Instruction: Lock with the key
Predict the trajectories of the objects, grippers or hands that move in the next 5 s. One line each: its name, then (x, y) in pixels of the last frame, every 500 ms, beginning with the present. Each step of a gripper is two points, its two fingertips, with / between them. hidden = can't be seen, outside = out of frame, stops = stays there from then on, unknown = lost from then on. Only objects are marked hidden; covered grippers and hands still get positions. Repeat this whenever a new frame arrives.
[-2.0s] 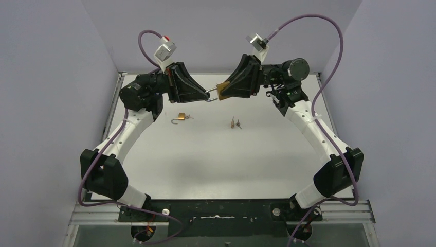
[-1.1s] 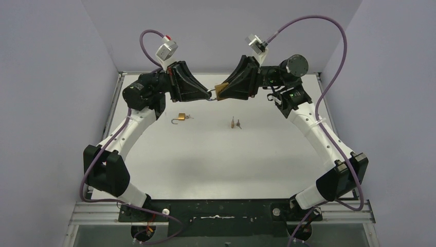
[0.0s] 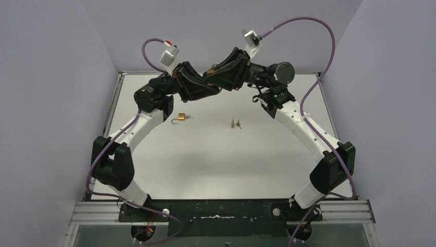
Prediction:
large brass padlock: (213, 79) (214, 89) (208, 86) (206, 85) (206, 86) (206, 86) (206, 87) (206, 87) (206, 88) (203, 95) (199, 103)
single silver key: (215, 67) hidden (214, 76) (215, 79) (214, 80) (214, 81) (214, 81) (215, 81) (214, 82) (218, 92) (221, 102)
robot's left gripper: (219, 90)/(219, 90) (210, 92)/(210, 92) (200, 83)/(200, 83) (201, 87)/(201, 87) (201, 89)/(201, 89) (201, 89)/(201, 89) (201, 89)/(201, 89) (201, 90)/(201, 90) (202, 90)/(202, 90) (200, 96)/(200, 96) (197, 95)/(197, 95)
robot's right gripper: (202, 80)/(202, 77) (208, 89)/(209, 87) (225, 85)/(228, 79) (224, 85)/(227, 78) (216, 84)/(217, 80) (212, 85)/(215, 78) (214, 83)/(217, 76) (217, 78)/(220, 73) (213, 82)/(213, 82) (236, 74)/(236, 74) (229, 97)/(229, 97)

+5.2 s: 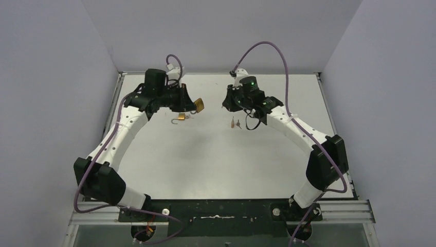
large brass padlock: (198, 106) (197, 122) (201, 121) stops
single silver key: (223, 107) hidden (213, 123) (213, 122) (213, 120) (213, 120) (213, 120) (213, 120) (213, 120) hidden hidden
robot's left gripper: (196, 108)/(196, 108) (195, 119)/(195, 119) (200, 123)/(200, 123) (202, 121)/(202, 121) (200, 122)/(200, 122) (199, 119)/(203, 120) (188, 103)/(205, 104) (153, 119)/(169, 113) (140, 116)/(152, 105) (144, 121)/(156, 110) (145, 120)/(156, 110)
robot's right gripper: (224, 104)/(224, 104) (220, 116)/(220, 116) (216, 122)/(217, 122) (214, 120)/(218, 120) (227, 89)/(237, 90) (231, 95)/(241, 96) (232, 96)/(244, 96) (207, 98)/(220, 95) (183, 115)/(193, 110) (174, 118)/(184, 112) (178, 117)/(186, 113)

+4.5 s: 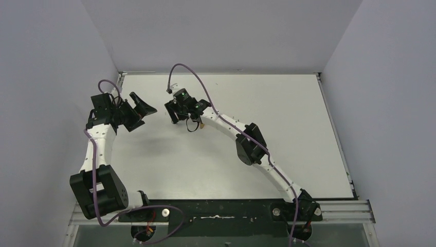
small brass padlock: hidden (180, 118) (179, 119) (178, 121) (179, 123) (180, 124) (182, 126) (191, 105) (197, 102) (200, 103) (202, 105)
robot's left gripper: (144, 121)/(156, 110) (145, 120)/(156, 110) (145, 120)/(156, 110) (146, 120)/(157, 110) (147, 121)/(158, 111) (147, 122)/(158, 112) (150, 117)/(159, 109) (168, 104)/(175, 108) (187, 102)/(195, 105) (190, 106)/(195, 107) (199, 106)/(199, 106)
robot's right gripper: (174, 118)/(185, 112) (178, 117)/(186, 113) (176, 119)/(184, 114) (177, 120)/(181, 117) (176, 121)/(181, 117) (179, 122)/(181, 121) (179, 121)/(183, 118) (185, 95)/(189, 93) (193, 98)/(197, 96) (195, 96)/(199, 94) (197, 97)/(201, 95)

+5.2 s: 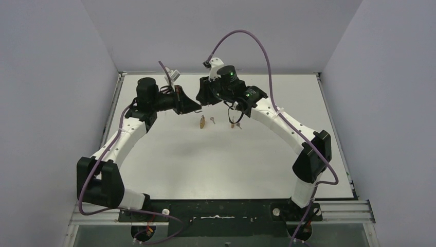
small brass padlock: (202, 106) (211, 111) (213, 94) (211, 93) (211, 94) (210, 94) (209, 93) (216, 85) (216, 82) (209, 87) (209, 87)
small keys on ring: hidden (222, 113) (224, 93) (222, 93) (222, 93) hidden (221, 100) (228, 92) (229, 88) (223, 92) (223, 91)
robot's left gripper: (201, 106)/(201, 106) (209, 109)/(209, 109) (210, 92)/(210, 92) (208, 91)/(208, 91) (208, 93)/(208, 93) (208, 93)/(208, 93) (205, 91)/(205, 91) (194, 82)/(193, 91) (197, 84)/(194, 92) (198, 85)/(193, 92) (200, 90)/(198, 93)
robot's right gripper: (199, 97)/(204, 95) (233, 77)/(247, 71) (221, 99)/(226, 88) (212, 101)/(217, 87) (211, 99)/(218, 84) (210, 93)/(213, 85) (211, 93)/(212, 91) (225, 76)/(225, 75) (219, 79)/(219, 78) (212, 85)/(212, 85) (212, 84)/(212, 84)

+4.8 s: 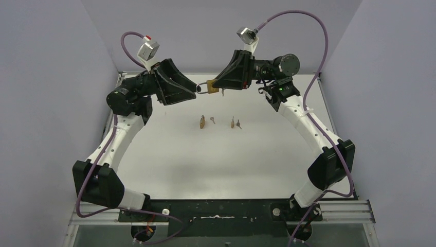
robot's left gripper: (200, 89)/(196, 94) (202, 88)/(199, 92) (202, 87)/(201, 89) (202, 87)/(202, 87) (203, 87)/(203, 87) (204, 87)/(204, 87) (206, 88)/(206, 88) (202, 84)/(202, 84) (202, 83)/(202, 83) (201, 82)/(201, 82) (196, 81)/(196, 81)
robot's right gripper: (212, 84)/(212, 84) (213, 84)/(212, 84) (213, 85)/(212, 84) (213, 85)/(212, 84) (213, 85)/(212, 84) (212, 86)/(212, 85) (209, 87)/(209, 86) (207, 85)/(206, 83) (211, 88)/(209, 85) (215, 87)/(215, 86) (218, 90)/(218, 90)

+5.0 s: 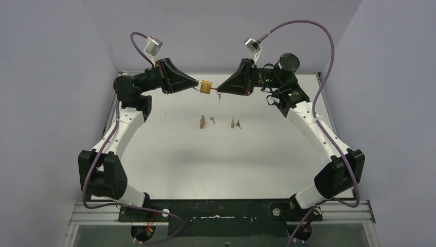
small brass padlock: (204, 87) (190, 88) (176, 103) (165, 113) (163, 114) (168, 115) (169, 115) (171, 120) stops
small keys on ring: (218, 93) (217, 103) (204, 113) (192, 120) (182, 118) (178, 121) (177, 121) (177, 122) (179, 123) stops
robot's left gripper: (198, 82)/(198, 82) (186, 81)/(186, 81) (174, 100)/(174, 100) (162, 111)/(162, 111) (161, 112)/(161, 112) (167, 112)/(167, 112) (168, 111)/(168, 111) (169, 116)/(169, 116) stops
robot's right gripper: (217, 89)/(217, 89) (225, 98)/(225, 98) (205, 113)/(205, 113) (190, 115)/(190, 115) (181, 114)/(181, 114) (178, 119)/(178, 119) (177, 119)/(177, 119) (177, 118)/(177, 118) (180, 120)/(180, 120) (183, 120)/(183, 120) (184, 121)/(184, 121)

